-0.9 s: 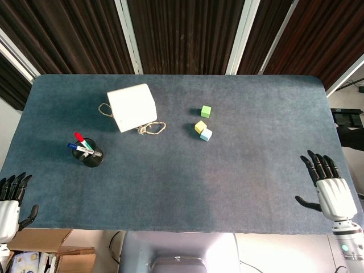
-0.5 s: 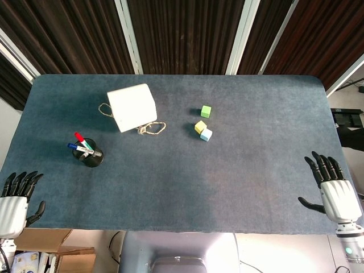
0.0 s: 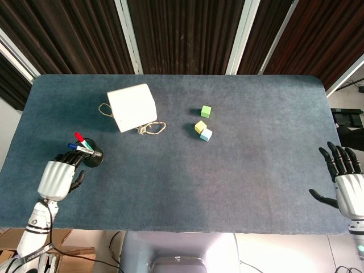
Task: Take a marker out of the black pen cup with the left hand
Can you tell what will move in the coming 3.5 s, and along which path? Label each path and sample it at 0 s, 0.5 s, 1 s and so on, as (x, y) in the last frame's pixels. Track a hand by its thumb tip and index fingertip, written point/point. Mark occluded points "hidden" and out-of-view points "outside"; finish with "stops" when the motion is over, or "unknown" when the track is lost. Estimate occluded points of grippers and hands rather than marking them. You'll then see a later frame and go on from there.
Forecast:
white marker with dark cap: (87, 154) (87, 154) (86, 154) (84, 154) (80, 151) (94, 145) (133, 141) hidden
left robot hand: (84, 171)/(86, 154) (85, 165)/(87, 152) (84, 160)/(86, 151) (84, 156)/(84, 150) (85, 148)/(81, 146) (99, 141)/(99, 137) (144, 143)/(147, 132) (148, 148)/(155, 125)
right robot hand: (309, 190)/(319, 148) (311, 192)/(321, 150) (311, 193)/(322, 151) (312, 194)/(323, 152) (311, 194)/(323, 152) (311, 193)/(322, 151) (313, 194)/(324, 153) (315, 195)/(326, 153)

